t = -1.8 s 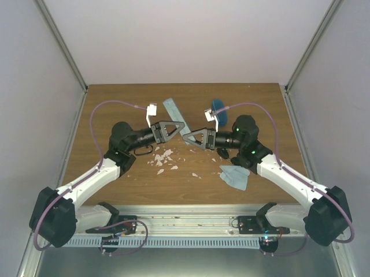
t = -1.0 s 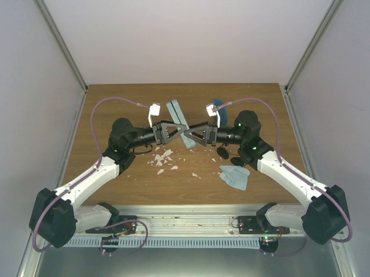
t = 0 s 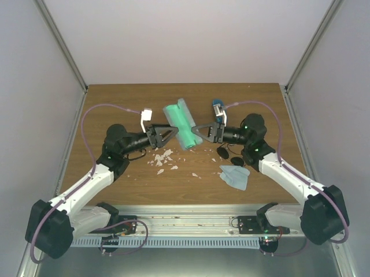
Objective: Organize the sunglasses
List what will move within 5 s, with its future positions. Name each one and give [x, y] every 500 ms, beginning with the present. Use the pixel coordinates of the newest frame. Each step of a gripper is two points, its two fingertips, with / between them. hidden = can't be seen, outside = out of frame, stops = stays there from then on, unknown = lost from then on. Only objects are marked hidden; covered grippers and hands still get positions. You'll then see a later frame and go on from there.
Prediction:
grey glasses case with green lining: [183, 124] [182, 128] [179, 140] [177, 151] [177, 151] [177, 152] [179, 148] [182, 144] [184, 141] stops
robot's left gripper: [173, 126]/[177, 129] [163, 128]/[171, 129] [155, 140]/[166, 137] [158, 152]/[169, 149] [160, 156]/[170, 154] [165, 167]/[168, 166] [177, 158]/[181, 158] [181, 155]/[185, 155] [179, 154]/[184, 154] [178, 153]/[183, 153] [175, 156]/[180, 156]
robot's right gripper: [192, 130]/[192, 130] [191, 129]/[193, 131] [182, 145]/[188, 148] [178, 147]/[186, 153] [181, 144]/[193, 147] [203, 135]/[220, 138] [220, 156]/[230, 157] [217, 178]/[225, 178] [220, 175]/[225, 175] [223, 173]/[223, 173] [210, 175]/[215, 174]

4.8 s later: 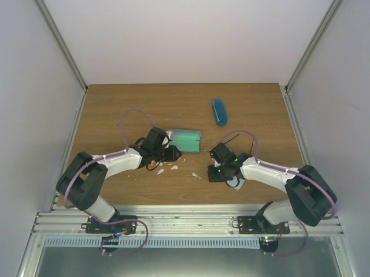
light blue cleaning cloth: [234, 177] [234, 176] [230, 177] [210, 181] [186, 181] [182, 180] [184, 181] [189, 183] [193, 184] stops
robot's left gripper: [176, 155]/[181, 154] [175, 156]/[180, 156] [176, 156]/[181, 156] [172, 160]/[177, 159] [158, 163]/[165, 162] [163, 170]/[168, 168] [166, 171]/[171, 170] [168, 173]/[173, 172] [178, 179]/[182, 179] [178, 186]/[180, 185] [178, 185]/[180, 185]
robot's right gripper: [211, 177]/[211, 177] [212, 171]/[221, 170] [219, 171]/[219, 171] [193, 175]/[193, 175] [166, 168]/[171, 168] [187, 168]/[197, 166] [196, 176]/[200, 174] [203, 184]/[204, 184] [202, 182]/[211, 180] [189, 179]/[196, 176] [191, 177]/[195, 176]

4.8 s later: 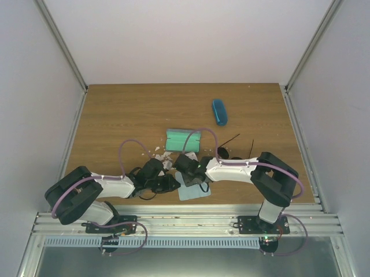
robot's left gripper: [178, 186]/[180, 185] [178, 185]/[180, 185] [178, 184]/[180, 184] [177, 183]/[180, 183] [182, 173]/[185, 173] [180, 171]/[183, 170] [174, 166]/[181, 166] [169, 167]/[177, 166] [174, 168]/[178, 167] [177, 168]/[179, 168] [178, 165]/[178, 165]
robot's right gripper: [190, 177]/[195, 175] [193, 176]/[194, 176] [202, 173]/[202, 173] [206, 168]/[214, 166] [202, 179]/[206, 178] [206, 173]/[209, 173] [205, 169]/[211, 168] [202, 168]/[207, 166] [200, 168]/[202, 167] [200, 168]/[201, 168] [199, 163]/[200, 163]

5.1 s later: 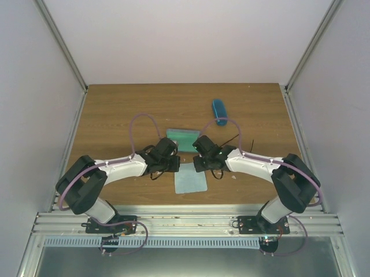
light blue cleaning cloth: [190, 178] [191, 180] [191, 182] [191, 183] [191, 185] [191, 185] [191, 186] [191, 186] [188, 183] stops
robot's left gripper: [178, 165]/[178, 165] [178, 171]/[179, 171] [177, 176]/[178, 176] [178, 177]/[178, 177] [178, 182]/[178, 182] [177, 185]/[183, 185] [178, 184]/[183, 184] [179, 182]/[181, 182] [174, 177]/[179, 177] [175, 177]/[179, 177] [173, 179]/[176, 179]
robot's right gripper: [199, 163]/[199, 163] [201, 171]/[202, 170] [201, 174]/[201, 174] [202, 174]/[203, 174] [203, 179]/[203, 179] [198, 184]/[203, 183] [198, 186]/[203, 184] [194, 182]/[198, 181] [208, 177]/[213, 176] [195, 182]/[200, 181] [206, 187]/[212, 186]

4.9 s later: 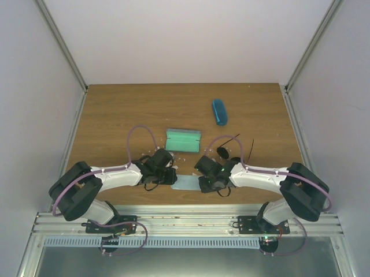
light blue cleaning cloth: [187, 183] [187, 183] [187, 183] [187, 183] [187, 182] [189, 182] [190, 182] [189, 160] [186, 154] [184, 149] [182, 145]
robot's left gripper: [174, 179]/[177, 179] [168, 180]/[175, 179] [170, 183]/[175, 183] [172, 182]/[176, 182] [169, 182]/[174, 181] [175, 181]/[178, 180] [177, 179]/[178, 179] [178, 157]/[179, 157] [174, 144]/[175, 144] [171, 142]/[172, 142] [171, 142]/[172, 142]
robot's right gripper: [203, 187]/[208, 186] [203, 184]/[211, 183] [199, 183]/[204, 182] [198, 182]/[199, 182] [201, 183]/[201, 183] [201, 183]/[201, 183] [202, 182]/[202, 182] [198, 158]/[198, 158] [196, 144]/[197, 144] stops

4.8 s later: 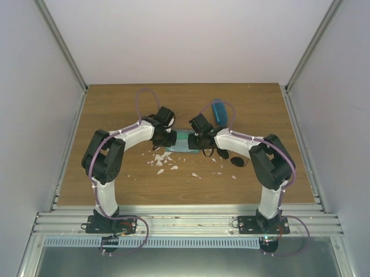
robot's left gripper: [171, 144]/[172, 144] [172, 141]/[172, 141] [172, 139]/[172, 139] [172, 140]/[172, 140] [169, 143]/[173, 143] [171, 141]/[174, 141] [173, 144]/[176, 144] [169, 141]/[174, 141] [172, 147]/[175, 146] [168, 147]/[171, 147] [166, 139]/[172, 138]
robot's right gripper: [193, 144]/[194, 144] [194, 145]/[194, 145] [194, 143]/[195, 143] [194, 144]/[195, 144] [194, 146]/[197, 146] [193, 144]/[196, 144] [189, 145]/[191, 145] [190, 144]/[194, 144] [186, 146]/[189, 146] [193, 149]/[197, 149] [207, 137]/[217, 139]

